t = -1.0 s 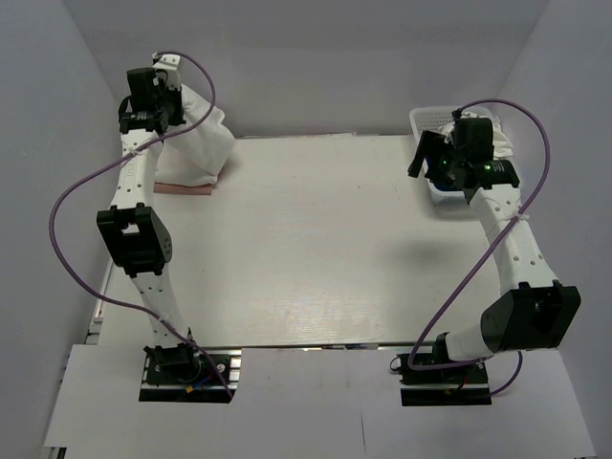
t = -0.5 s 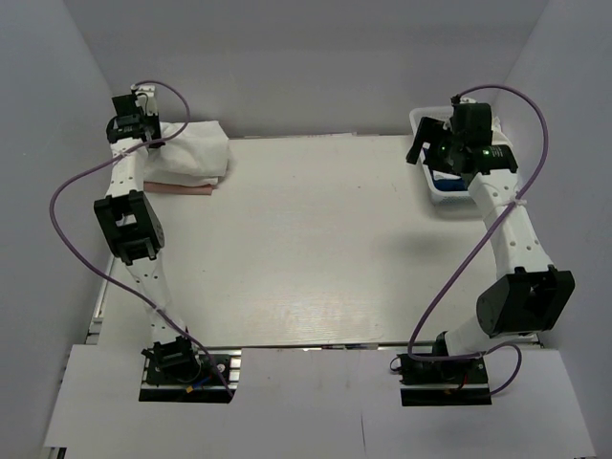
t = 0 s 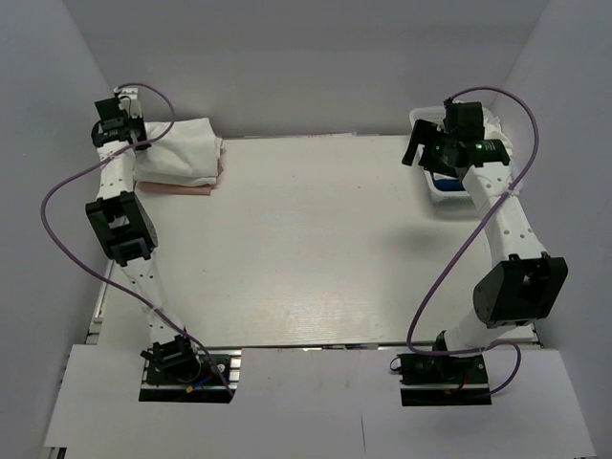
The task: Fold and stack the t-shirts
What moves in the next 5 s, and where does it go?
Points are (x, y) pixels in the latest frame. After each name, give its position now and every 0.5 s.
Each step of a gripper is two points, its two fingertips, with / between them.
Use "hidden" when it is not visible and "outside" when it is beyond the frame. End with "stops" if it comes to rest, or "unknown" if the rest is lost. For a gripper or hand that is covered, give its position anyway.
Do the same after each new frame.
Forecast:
robot's left gripper: (142, 141)/(144, 141) (119, 143)/(147, 136) (163, 108)/(190, 104) (194, 131)/(210, 127) (195, 121)/(197, 120) (188, 128)/(209, 121) (199, 130)/(199, 130) (208, 118)/(208, 118) (213, 118)/(218, 118) (204, 115)/(227, 111) (200, 121)/(223, 114)
robot's right gripper: (405, 160)/(435, 168) (393, 157)/(423, 163) (388, 173)/(418, 177) (387, 179)/(416, 182) (388, 184)/(418, 186) (388, 185)/(418, 187) (388, 188)/(417, 190) (388, 188)/(418, 190) (390, 190)/(419, 191) (387, 190)/(416, 191) (392, 184)/(422, 186)

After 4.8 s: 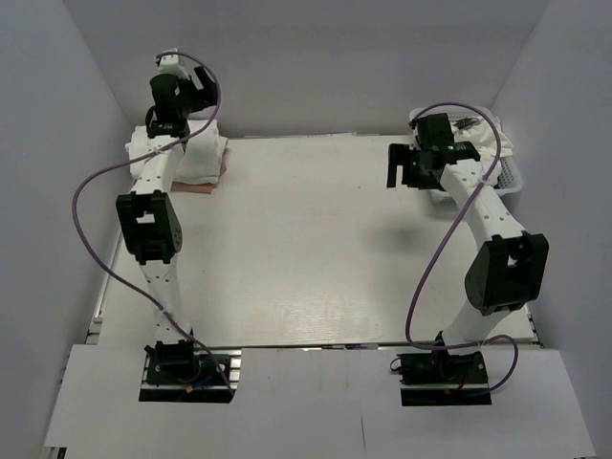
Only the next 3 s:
robot's left gripper: (192, 94)/(218, 87) (215, 161)/(233, 151) (206, 141)/(224, 131) (164, 144)/(182, 132) (161, 151)/(174, 138) (151, 118)/(173, 106) (197, 225)/(225, 211)
robot's right gripper: (389, 185)/(419, 187) (394, 187)/(424, 188) (394, 187)/(425, 188) (394, 187)/(425, 188) (393, 182)/(424, 185) (397, 200)/(428, 203) (397, 227)/(426, 233)

